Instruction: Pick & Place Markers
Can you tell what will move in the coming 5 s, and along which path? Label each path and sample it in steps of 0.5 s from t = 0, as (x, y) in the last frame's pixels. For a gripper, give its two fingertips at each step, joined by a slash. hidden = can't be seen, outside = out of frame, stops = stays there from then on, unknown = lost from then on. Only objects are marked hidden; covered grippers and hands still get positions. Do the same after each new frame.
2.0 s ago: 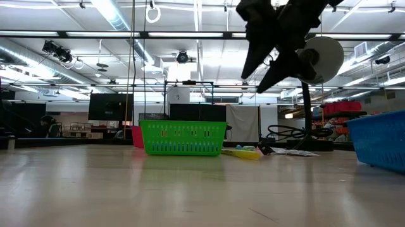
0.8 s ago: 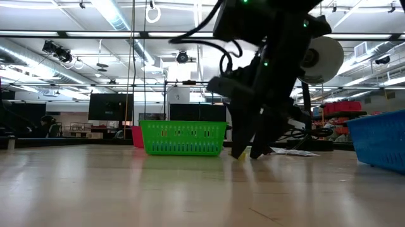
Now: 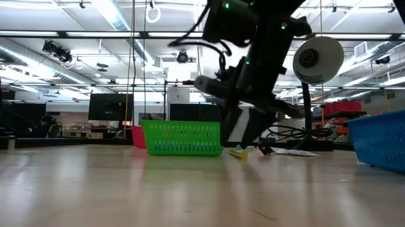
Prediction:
yellow marker: (237, 153) (237, 153) (251, 154) (270, 131) (294, 93) (317, 55) hidden hidden hidden hidden (397, 96)
robot's right gripper: (223, 142)/(243, 146) (229, 155)/(248, 157) (254, 158)/(256, 158) (282, 140)/(285, 140) (289, 100)/(291, 101) (332, 57)/(330, 58) (402, 7)/(397, 9) outside outside outside outside/(401, 97)

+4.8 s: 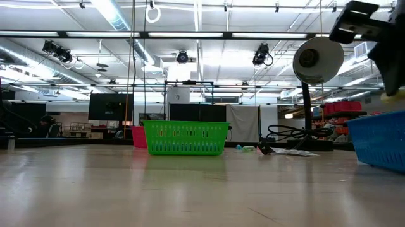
robot's right gripper: outside outside/(383, 98) outside/(368, 94) (404, 69)/(381, 84) outside (404, 86)/(402, 90) (389, 88)/(386, 91) (385, 117)/(383, 119) (397, 136)/(393, 138) (390, 150)/(385, 149) (391, 162)/(389, 161)

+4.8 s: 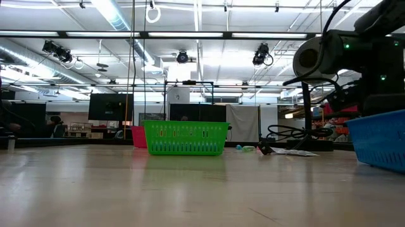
blue marker: hidden hidden hidden hidden (342, 40) (315, 9) hidden hidden hidden hidden hidden
robot's right gripper: (390, 162)/(388, 160) (398, 163)/(395, 161) (404, 163)/(402, 162) (398, 140)/(398, 140) (340, 62)/(340, 64) (297, 4)/(296, 8) outside outside outside stops

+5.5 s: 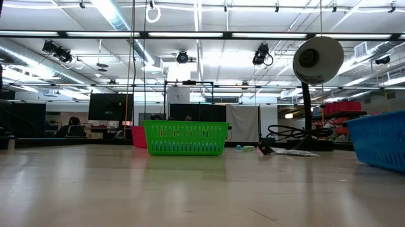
blue marker: hidden hidden hidden hidden hidden (193, 50) (185, 83) (182, 108) (184, 117) hidden hidden
robot's left gripper: outside outside outside outside (185, 8)/(185, 2) (175, 42)/(176, 38) (159, 78)/(159, 75) (167, 99)/(167, 97) (167, 111)/(169, 105) (173, 84)/(174, 72) (200, 52)/(201, 34)

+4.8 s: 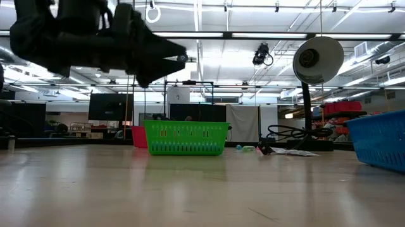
robot's left gripper: (186, 64)/(186, 49) (221, 14)/outside outside outside outside outside outside outside stops

